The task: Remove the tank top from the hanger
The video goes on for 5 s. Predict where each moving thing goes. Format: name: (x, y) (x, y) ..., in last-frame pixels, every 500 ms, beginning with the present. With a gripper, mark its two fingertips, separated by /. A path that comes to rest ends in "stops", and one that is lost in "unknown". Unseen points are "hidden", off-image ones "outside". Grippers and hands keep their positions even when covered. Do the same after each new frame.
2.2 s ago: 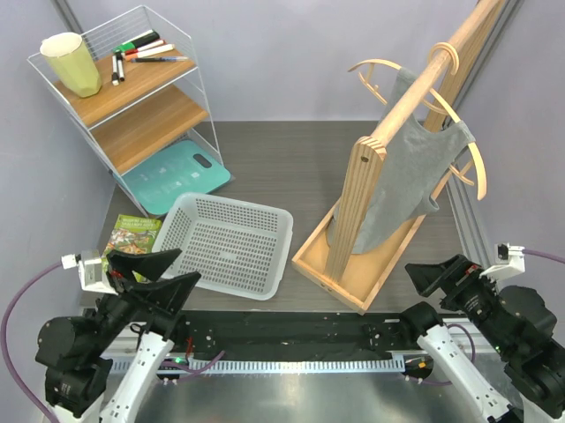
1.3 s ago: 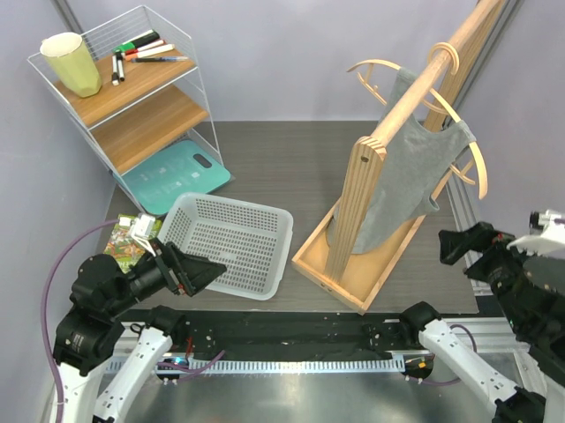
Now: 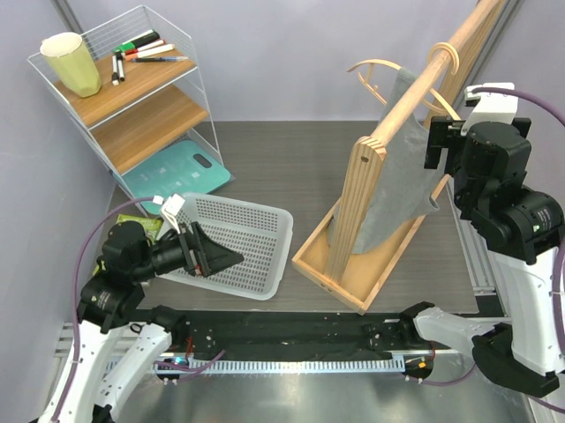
gray tank top: (399, 173) (398, 173) (394, 174) (389, 171) (376, 164) (358, 157) (349, 173) (340, 184) (337, 187) (334, 189) (331, 187)
wooden hanger: (425, 117) (425, 118) (424, 119) (416, 115) (401, 106) (379, 99) (356, 132) (337, 154) (337, 158) (334, 163) (337, 170)
robot's left gripper: (230, 253)/(243, 254) (237, 249)/(250, 250) (248, 234)/(257, 235) (249, 224)/(256, 229) (245, 226)/(250, 237) (243, 224)/(249, 234) (278, 198)/(291, 200) (295, 146)/(307, 148) (295, 142)/(312, 146) (298, 143)/(315, 150) (306, 151)/(306, 151)
robot's right gripper: (443, 143)/(495, 145) (427, 149)/(467, 150) (427, 158)/(447, 159) (426, 158)/(435, 158) (418, 142)/(426, 142) (394, 140)/(401, 140) (368, 176)/(374, 176) (357, 192)/(361, 191) (356, 197)/(361, 196) (356, 204)/(360, 202) (356, 208)/(360, 206)

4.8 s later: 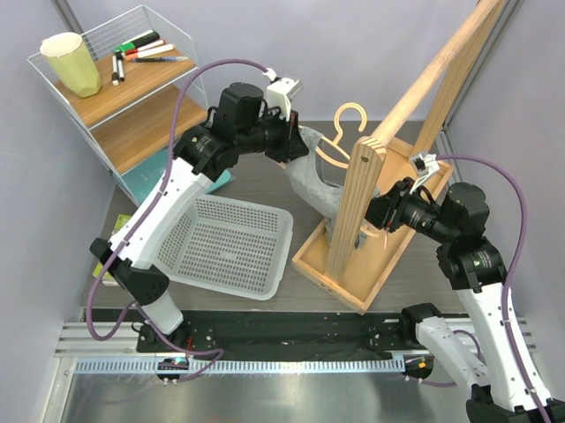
gray tank top: (332, 189) (328, 184) (314, 177) (317, 183) (325, 194) (332, 194) (331, 198) (330, 203) (330, 211) (334, 232) (335, 240)
wooden hanger: (333, 166) (345, 177) (345, 186) (355, 174) (347, 152) (340, 145) (335, 154) (332, 163) (333, 164) (327, 161) (327, 156)
robot's left gripper: (308, 150)/(309, 151) (270, 131)/(270, 131) (249, 118)/(249, 118) (262, 142)/(262, 142) (274, 154)/(287, 150) (277, 168)/(287, 167) (307, 141)/(311, 126) (306, 122)/(308, 111) (317, 116)/(317, 114) (319, 119)/(320, 118) (315, 109)/(315, 107)
robot's right gripper: (355, 206)/(359, 204) (362, 215)/(367, 213) (370, 231)/(374, 228) (379, 224)/(383, 222) (368, 199)/(373, 198) (362, 188)/(367, 187) (360, 199)/(364, 196) (357, 208)/(362, 205) (357, 210)/(364, 206) (370, 196)/(382, 190) (361, 209)/(378, 201)

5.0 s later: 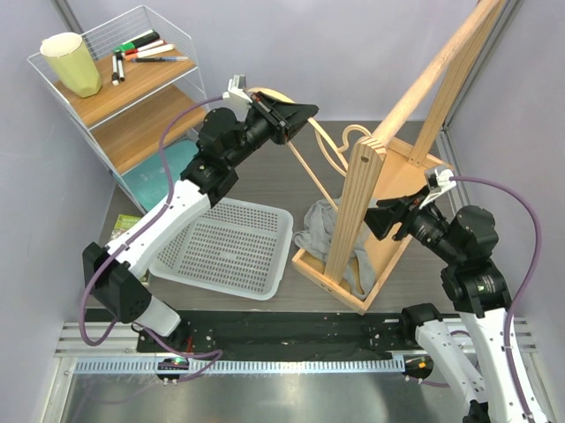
wooden hanger: (327, 156) (339, 156) (358, 136) (381, 93) (399, 100) (406, 111) (414, 118) (421, 127) (424, 126) (419, 126) (420, 121)
robot's left gripper: (316, 108)/(316, 107) (322, 107)/(321, 105) (306, 132)/(307, 115) (258, 157)/(265, 157) (269, 185)/(280, 185) (272, 189)/(284, 189) (284, 205)/(304, 206) (302, 211)/(329, 218) (303, 227)/(326, 235) (312, 235)/(316, 237) (319, 218)/(320, 218)
robot's right gripper: (360, 210)/(378, 201) (369, 214)/(374, 212) (380, 194)/(387, 192) (397, 155)/(405, 154) (414, 167)/(423, 166) (417, 178)/(425, 178) (404, 190)/(435, 191) (429, 219)/(463, 230) (427, 234)/(460, 242) (420, 239)/(452, 247) (420, 240)/(451, 248)

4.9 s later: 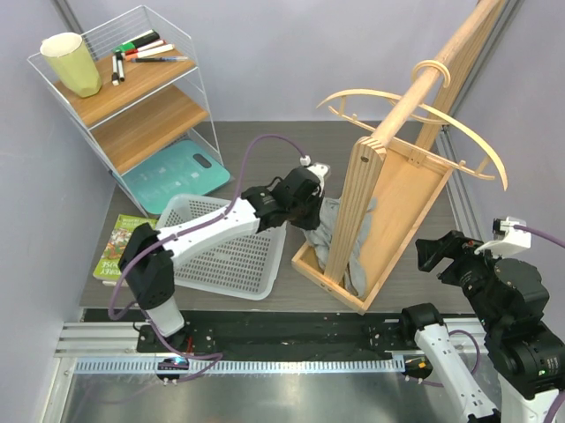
gray tank top: (339, 236) (311, 218) (253, 196) (218, 185) (202, 190) (230, 242) (233, 249) (230, 249) (229, 249) (228, 252) (226, 241)
wooden hanger: (420, 122) (418, 117) (410, 123) (409, 116) (408, 121) (411, 124) (412, 116) (415, 116) (415, 121) (418, 119) (418, 123)
robot's left gripper: (318, 223)/(319, 223) (290, 181)/(290, 181) (226, 131)/(227, 131) (177, 108)/(178, 108) (189, 131)/(190, 131) (237, 221)/(237, 221) (227, 233)/(227, 233) (206, 234)/(207, 234) (187, 230)/(217, 218) (241, 217)/(265, 214) (252, 256)/(269, 258)
robot's right gripper: (420, 240)/(451, 248) (419, 241)/(450, 249) (416, 240)/(446, 247) (413, 240)/(444, 247) (411, 240)/(441, 247) (408, 240)/(438, 247) (403, 242)/(433, 248) (384, 255)/(407, 261) (377, 258)/(399, 266) (370, 254)/(390, 265) (366, 252)/(380, 266)

